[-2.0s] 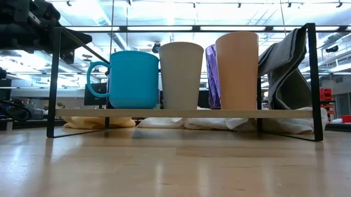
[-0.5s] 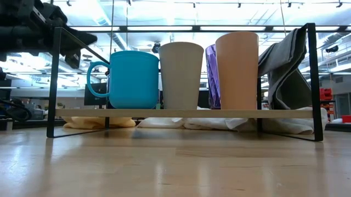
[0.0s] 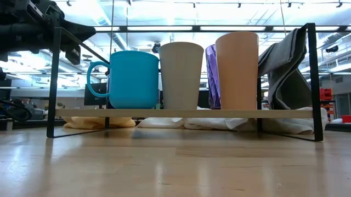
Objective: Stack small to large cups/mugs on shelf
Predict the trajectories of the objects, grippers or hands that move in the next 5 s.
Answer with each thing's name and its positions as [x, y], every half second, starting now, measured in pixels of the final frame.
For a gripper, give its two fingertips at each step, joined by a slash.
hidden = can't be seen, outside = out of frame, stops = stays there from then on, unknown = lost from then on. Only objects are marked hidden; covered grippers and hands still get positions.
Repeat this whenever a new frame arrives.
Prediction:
robot's left gripper: [95, 32]/[95, 31] [95, 42]/[95, 42] stops
robot's right gripper: outside outside outside outside outside outside outside [268, 5]/[264, 15] [265, 6]/[261, 15] [258, 11]/[255, 20] outside

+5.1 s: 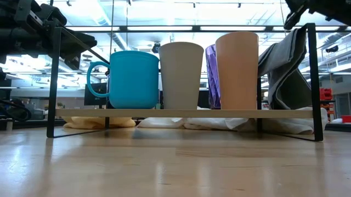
robot's right gripper: outside [272, 9]/[268, 17] [278, 16]/[274, 24] [274, 23]/[270, 30] [275, 46]/[270, 52] [274, 39]/[273, 41] [275, 42]/[275, 42] [275, 45]/[274, 47] stops

